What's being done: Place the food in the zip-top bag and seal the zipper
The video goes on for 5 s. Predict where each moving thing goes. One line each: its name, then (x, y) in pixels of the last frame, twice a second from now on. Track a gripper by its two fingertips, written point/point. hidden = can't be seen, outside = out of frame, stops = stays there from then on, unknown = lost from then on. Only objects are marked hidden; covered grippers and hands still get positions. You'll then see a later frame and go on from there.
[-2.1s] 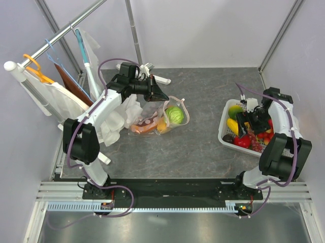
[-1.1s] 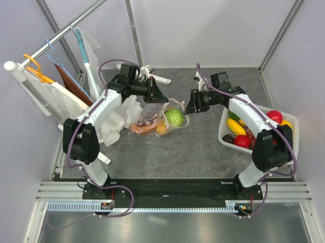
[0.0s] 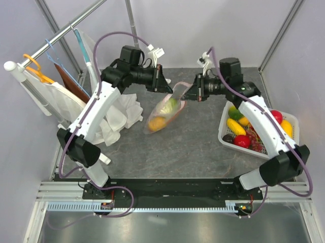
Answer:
clear zip-top bag: (167, 109) (171, 110) (178, 115) stops
red pomegranate: (242, 141) (242, 141) (242, 141) (242, 141) (242, 141) (243, 141) (243, 142) (244, 122) (224, 95) (194, 87) (186, 104)
pale green cabbage: (169, 106) (169, 111) (175, 111) (177, 112) stops
round orange fruit: (157, 124) (163, 129) (168, 132) stops
long orange carrot: (170, 116) (174, 119) (178, 121) (178, 123) stops
robot's left gripper: (172, 91)/(172, 91) (164, 89)/(164, 89) (169, 97)/(169, 97) (174, 95)/(174, 95) (175, 95)/(175, 95) (176, 95)/(176, 95) (176, 95)/(176, 95) (175, 96)/(175, 96) stops
robot's right gripper: (181, 98)/(181, 98) (187, 101)/(187, 101) (199, 107)/(200, 107) (224, 101)/(239, 99) (237, 137)/(251, 133) (237, 141)/(253, 140) (236, 144)/(250, 143) (240, 125)/(252, 124) (224, 89)/(233, 86) (191, 91)/(198, 85) (182, 107)/(192, 99)

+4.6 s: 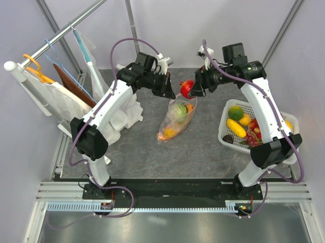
red pomegranate: (189, 89) (186, 107) (183, 116) stops
green-yellow mango: (236, 112) (236, 112) (236, 112) (236, 112) (236, 112) (236, 112) (236, 113) (236, 114) (230, 100) (206, 85) (190, 99)
robot's right gripper: (189, 94)/(196, 88) (182, 107)/(192, 99) (206, 92)/(219, 86) (255, 101)/(272, 98) (244, 114)/(259, 111) (235, 112)/(249, 112) (230, 113)/(245, 114) (231, 114)/(243, 115) (236, 100)/(248, 99) (209, 83)/(218, 77) (186, 102)/(192, 93)

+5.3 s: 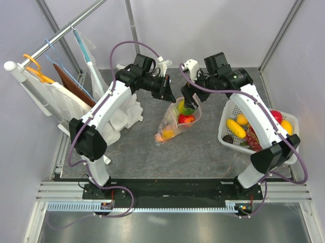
clear zip-top bag: (178, 119) (177, 120) (176, 121) (176, 120) (180, 115) (181, 113) (170, 121) (170, 125) (170, 126) (170, 127) (171, 124)
red pomegranate: (186, 120) (185, 121) (184, 122) (183, 122) (181, 123) (172, 125) (161, 131) (165, 135) stops
green-yellow mango: (186, 107) (187, 109) (187, 109) (186, 108) (188, 107) (189, 109) (179, 120) (180, 125) (180, 127) (180, 127) (180, 124)
pale green cabbage: (176, 114) (174, 115) (173, 116) (171, 116) (175, 116) (183, 116) (168, 119) stops
round orange fruit: (168, 133) (166, 134) (165, 135) (164, 135) (171, 132) (187, 130) (152, 129) stops
long orange carrot: (176, 126) (174, 128) (172, 129) (172, 129) (180, 127) (191, 124) (169, 133) (168, 133) (168, 133) (169, 133) (170, 130)
robot's left gripper: (176, 101)/(176, 101) (176, 102)/(176, 102) (176, 103)/(176, 103) (176, 103)/(176, 103) (175, 87)/(175, 87) (173, 90)/(173, 90) (177, 104)/(177, 104) (175, 107)/(175, 107) (176, 107)/(176, 107) (177, 111)/(177, 111) (174, 110)/(175, 113)
robot's right gripper: (185, 105)/(195, 92) (194, 98)/(203, 92) (196, 103)/(200, 101) (195, 102)/(196, 102) (197, 85)/(197, 85) (190, 90)/(190, 90) (190, 109)/(200, 100) (208, 128)/(214, 112) (197, 126)/(200, 112) (193, 118)/(195, 110) (196, 117)/(196, 117)

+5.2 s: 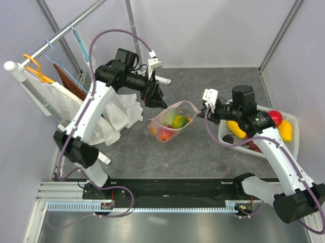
clear zip-top bag: (172, 120) (186, 117) (188, 119) (190, 120) (186, 122) (181, 123) (179, 121) (180, 117) (181, 115) (182, 118) (181, 120)
red pomegranate: (165, 133) (176, 131) (177, 132) (179, 133) (176, 130) (169, 126) (167, 123) (169, 121) (171, 122) (172, 125) (170, 126)
green-yellow mango: (180, 122) (193, 125) (194, 126) (196, 127) (193, 132) (185, 134) (182, 132) (185, 128) stops
pale green cabbage: (169, 118) (186, 119) (188, 121) (190, 122) (190, 127) (185, 128) (182, 125) (183, 121) stops
long orange carrot: (172, 128) (193, 135) (195, 135) (196, 136) (191, 141) (182, 142) (178, 139) (180, 136) (183, 133) stops
robot's left gripper: (164, 96)/(168, 107) (165, 103)/(168, 123) (168, 99)/(173, 117) (170, 115)/(171, 116) (162, 106)/(162, 106) (165, 103)/(165, 103) (165, 97)/(165, 97) (165, 97)/(165, 97) (162, 98)/(164, 100) (179, 100)/(180, 118) (200, 107)/(200, 120)
robot's right gripper: (198, 113)/(198, 113) (202, 105)/(202, 105) (204, 108)/(204, 108) (205, 109)/(205, 109) (205, 113)/(205, 113) (202, 124)/(210, 107) (203, 136)/(212, 122) (199, 119)/(205, 112) (203, 113)/(203, 113) (203, 115)/(203, 115) (203, 116)/(203, 116)

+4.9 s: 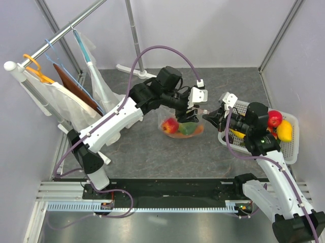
robot's left gripper: (199, 107)/(198, 121) (205, 107)/(204, 118) (206, 113)/(206, 114) (203, 113)/(203, 113) (197, 113)/(197, 113) (190, 113)/(190, 113) (189, 110)/(189, 110) (190, 113)/(190, 113) (179, 109)/(179, 109) (160, 106)/(160, 106) (148, 107)/(148, 107)
robot's right gripper: (203, 116)/(203, 116) (203, 116)/(203, 116) (204, 116)/(204, 116) (204, 117)/(204, 117) (204, 117)/(204, 117) (203, 119)/(204, 116) (199, 120)/(204, 107) (200, 112)/(200, 112) (204, 110)/(204, 110) stops

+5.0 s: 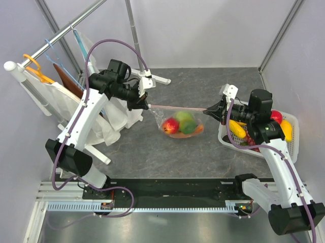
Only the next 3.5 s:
clear zip-top bag: (179, 120) (180, 121) (181, 121) (183, 114) (179, 98) (174, 114) (172, 129) (172, 129)
red pomegranate: (170, 126) (171, 126) (172, 125) (171, 115) (169, 102) (164, 120) (162, 136) (162, 136)
green-yellow mango: (188, 126) (188, 126) (189, 126) (187, 118) (184, 99) (180, 118) (178, 136) (178, 136)
pale green cabbage: (183, 119) (184, 119) (185, 119) (184, 114) hidden (171, 120) stops
long orange carrot: (185, 134) (185, 134) (186, 134) (183, 129) (180, 105) (175, 109) (175, 118) (175, 118)
robot's left gripper: (148, 107)/(148, 107) (156, 95)/(158, 111) (177, 105)/(177, 121) (183, 96)/(183, 96) (177, 72)/(177, 72) (172, 139)/(172, 139) (174, 140)/(176, 154) (158, 89)/(167, 105)
robot's right gripper: (204, 110)/(204, 110) (204, 111)/(204, 111) (203, 111)/(203, 111) (200, 116)/(207, 102) (203, 104)/(213, 92) (206, 104)/(216, 93) (207, 109)/(217, 98) (211, 107)/(225, 100)

